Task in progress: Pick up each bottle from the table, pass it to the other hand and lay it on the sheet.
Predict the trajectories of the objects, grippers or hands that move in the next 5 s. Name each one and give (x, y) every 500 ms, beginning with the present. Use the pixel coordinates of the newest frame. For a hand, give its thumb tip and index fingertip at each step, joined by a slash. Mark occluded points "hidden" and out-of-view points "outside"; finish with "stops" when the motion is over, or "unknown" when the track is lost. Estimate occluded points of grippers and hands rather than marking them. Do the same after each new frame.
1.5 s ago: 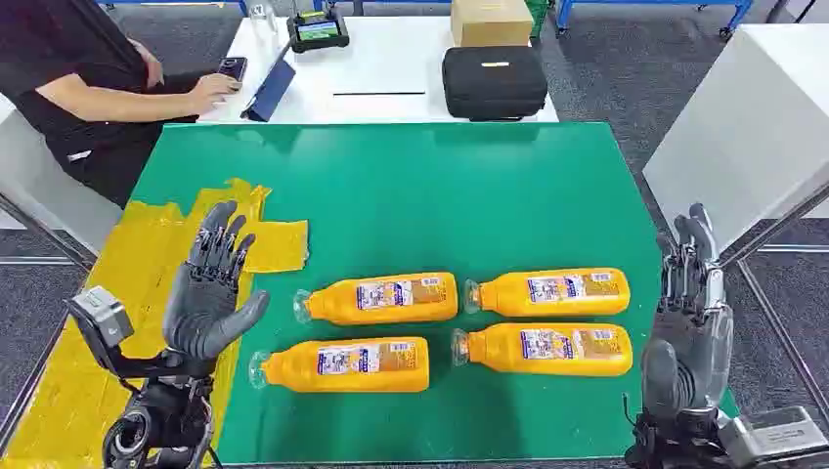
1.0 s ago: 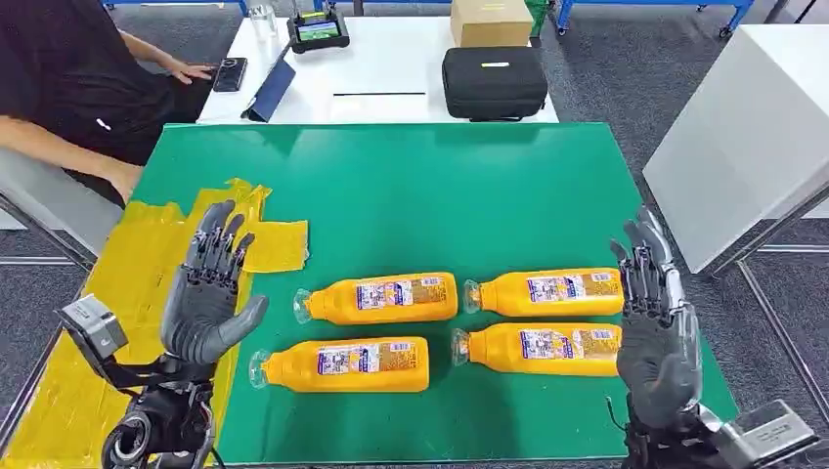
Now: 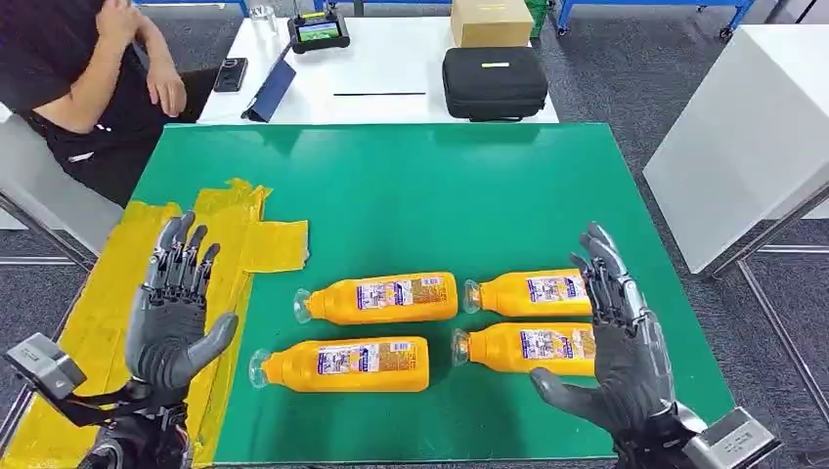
orange detergent bottle: (545, 349) (545, 349) (545, 349) (545, 349) (545, 349) (545, 349) (549, 351) (567, 370) (590, 387) (589, 372) (590, 337)
left robot hand: (232, 315)/(216, 246) (189, 319)/(211, 244) (146, 324)/(205, 241) (119, 324)/(202, 237) (143, 290)/(224, 211) (164, 264)/(242, 195) (170, 256)/(248, 189) (166, 253)/(240, 190) (159, 253)/(231, 191) (161, 251)/(231, 190) (168, 253)/(230, 191)
right robot hand: (535, 373)/(575, 257) (557, 383)/(581, 276) (580, 393)/(587, 296) (587, 391)/(586, 304) (568, 374)/(568, 300) (553, 377)/(550, 313) (555, 379)/(549, 320) (576, 398)/(570, 339) (600, 416)/(599, 356) (603, 410)/(603, 347) (600, 389)/(610, 317)
human hand on the left: (131, 5)/(127, 1) (130, 8)/(125, 1) (129, 10)/(123, 0) (126, 10)/(118, 0) (116, 10)/(109, 0) (112, 10)/(105, 0) (112, 10)/(105, 0) (113, 11)/(106, 0) stops
human hand on the right: (154, 102)/(167, 114) outside outside outside (58, 118)/(74, 128) (58, 118)/(74, 128) (59, 118)/(74, 128) (60, 118)/(75, 129) (61, 120)/(77, 130) (63, 122)/(79, 132) (73, 120)/(88, 132)

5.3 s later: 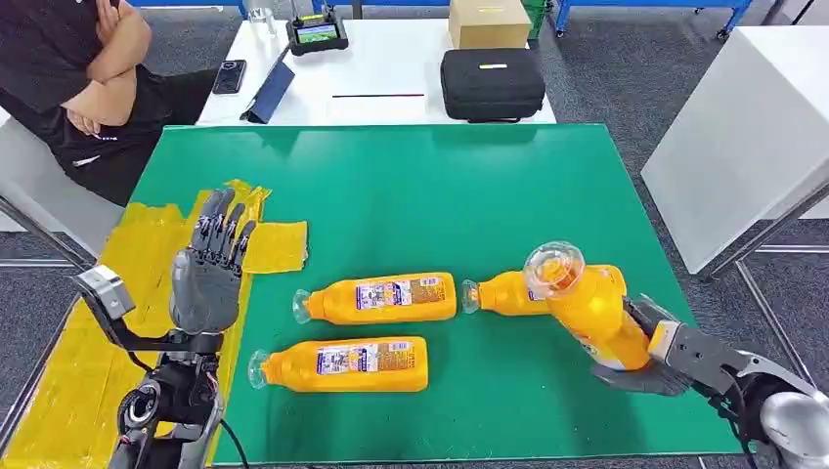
orange detergent bottle: (598, 317) (506, 247) (435, 212) (391, 196) (372, 193) (353, 191) (339, 189) (331, 192) (314, 202) (289, 211) (229, 222)
left robot hand: (180, 255)/(228, 190) (250, 268)/(275, 224) (304, 257)/(319, 218) (316, 229)/(315, 194) (328, 219)/(323, 176) (341, 208)/(332, 158) (349, 203)/(336, 148) (348, 204)/(337, 152) (334, 205)/(327, 163) (305, 206)/(295, 172) (256, 213)/(225, 180)
right robot hand: (595, 369)/(623, 299) (497, 306)/(534, 241) (437, 272)/(460, 202) (402, 263)/(421, 192) (386, 257)/(401, 186) (371, 250)/(381, 181) (360, 245)/(368, 177) (354, 247)/(362, 180) (350, 259)/(356, 192) (350, 275)/(357, 206) (394, 267)/(403, 195)

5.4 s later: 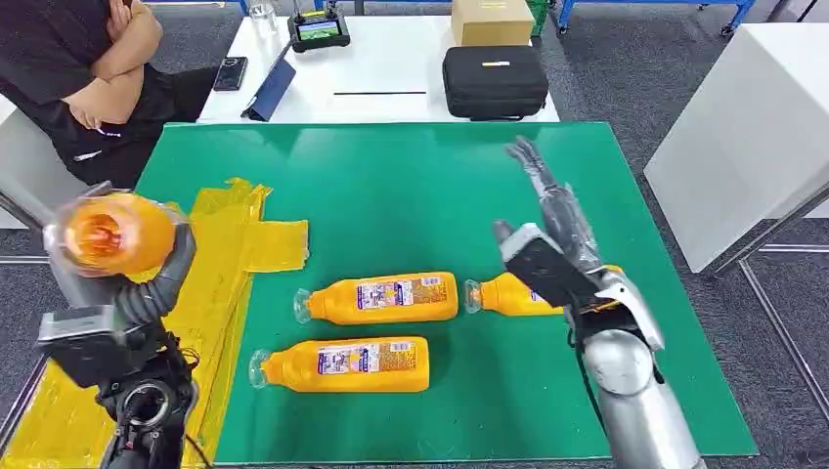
orange detergent bottle: (124, 236) (191, 261) (226, 273) (235, 276) (240, 277) (249, 276) (250, 265) (248, 183) (240, 91) stops
left robot hand: (185, 227)/(108, 185) (235, 287)/(227, 229) (259, 305)/(275, 253) (260, 309)/(272, 251) (251, 298)/(254, 235) (234, 266)/(225, 207) (185, 241)/(212, 197) (146, 219)/(184, 175) (128, 218)/(174, 169) (120, 228)/(169, 176) (112, 238)/(163, 183)
right robot hand: (499, 225)/(510, 146) (533, 273)/(507, 185) (501, 311)/(476, 226) (472, 337)/(456, 261) (450, 356)/(442, 290) (437, 369)/(431, 308) (428, 346)/(426, 283) (399, 341)/(396, 268) (372, 364)/(361, 277) (373, 378)/(362, 294) (375, 392)/(362, 311)
human hand on the left: (131, 12)/(122, 0) (126, 11)/(117, 0) (126, 10)/(117, 0) (123, 14)/(111, 0) (139, 50)/(134, 41) (185, 133)/(203, 145) (210, 215)/(219, 233) (228, 169)/(227, 192) (236, 125)/(246, 142) (205, 141)/(211, 161) (175, 158)/(176, 179)
human hand on the right: (88, 114)/(101, 130) (89, 114)/(102, 127) (87, 113)/(100, 127) (84, 116)/(97, 129) (86, 116)/(98, 128) (97, 113)/(105, 120) (122, 116)/(129, 130) (114, 117)/(120, 129) (115, 105)/(123, 117) (121, 89)/(131, 100) (126, 72)/(138, 83)

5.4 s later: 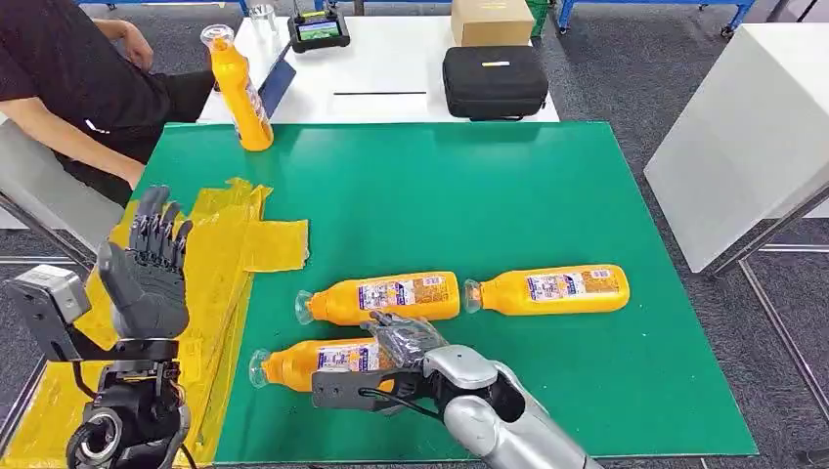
left robot hand: (106, 246)/(159, 189) (98, 242)/(153, 181) (97, 239)/(152, 174) (104, 239)/(158, 175) (101, 243)/(152, 183) (79, 252)/(130, 187) (70, 255)/(121, 186) (63, 256)/(116, 184) (61, 257)/(115, 182) stops
right robot hand: (376, 403)/(363, 325) (382, 409)/(378, 334) (390, 413)/(393, 345) (389, 410)/(387, 347) (389, 403)/(390, 330) (392, 386)/(397, 304) (381, 372)/(390, 290) (367, 359)/(378, 278) (352, 363)/(356, 280) (342, 375)/(337, 295) (337, 387)/(329, 311)

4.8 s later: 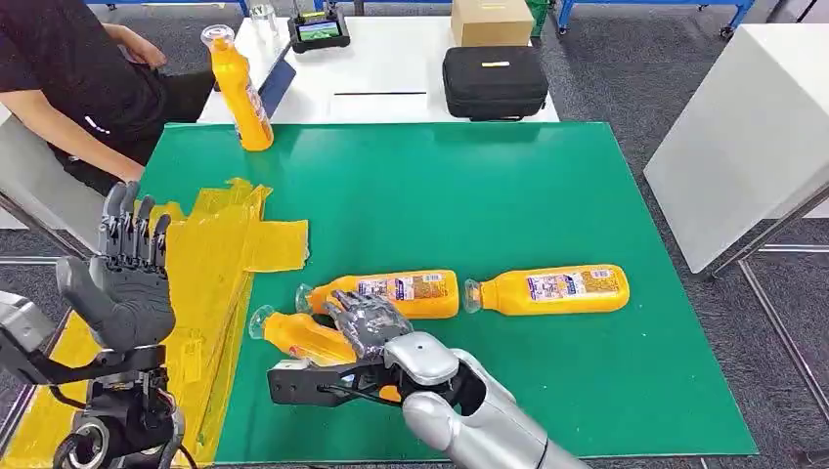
orange detergent bottle: (334, 352) (334, 352) (334, 352) (334, 352) (334, 352) (334, 352) (334, 350) (334, 347) (329, 357) (321, 364) (331, 373)
left robot hand: (65, 260)/(119, 184) (61, 267)/(117, 192) (63, 268)/(118, 194) (61, 268)/(117, 195) (58, 270)/(114, 196) (57, 270)/(114, 196) (58, 265)/(117, 191) (64, 256)/(123, 185) (67, 254)/(124, 185) (73, 238)/(132, 170) (67, 251)/(127, 180)
right robot hand: (335, 382)/(326, 304) (341, 393)/(333, 320) (349, 394)/(346, 323) (355, 395)/(352, 327) (361, 390)/(364, 315) (364, 387)/(368, 305) (366, 385)/(374, 307) (367, 382)/(379, 318) (365, 386)/(377, 323) (360, 391)/(372, 331) (378, 406)/(387, 345)

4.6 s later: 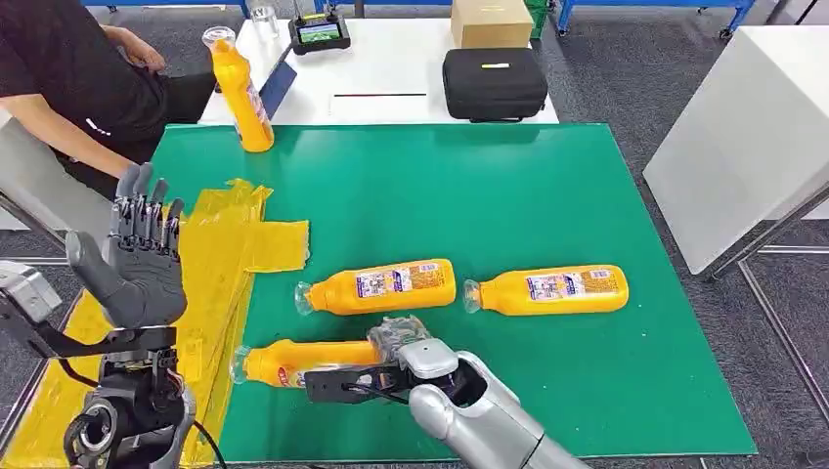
orange detergent bottle: (320, 365) (334, 374) (348, 383) (365, 386) (386, 379) (430, 318) (459, 261) (462, 240) (428, 224) (361, 219) (299, 234)
left robot hand: (74, 234)/(133, 166) (66, 255)/(125, 184) (58, 275)/(116, 202) (49, 292)/(109, 216) (38, 304)/(102, 226) (82, 318)/(126, 236) (163, 322)/(185, 255) (206, 324)/(219, 266) (227, 316)/(254, 259) (248, 291)/(278, 237) (260, 264)/(272, 212)
right robot hand: (359, 391)/(370, 333) (382, 409)/(391, 348) (406, 427)/(411, 363) (426, 437)/(432, 371) (442, 435)/(452, 370) (471, 389)/(499, 323) (488, 345)/(531, 277) (490, 328)/(536, 261) (464, 312)/(506, 243) (413, 296)/(442, 228) (367, 293)/(383, 229)

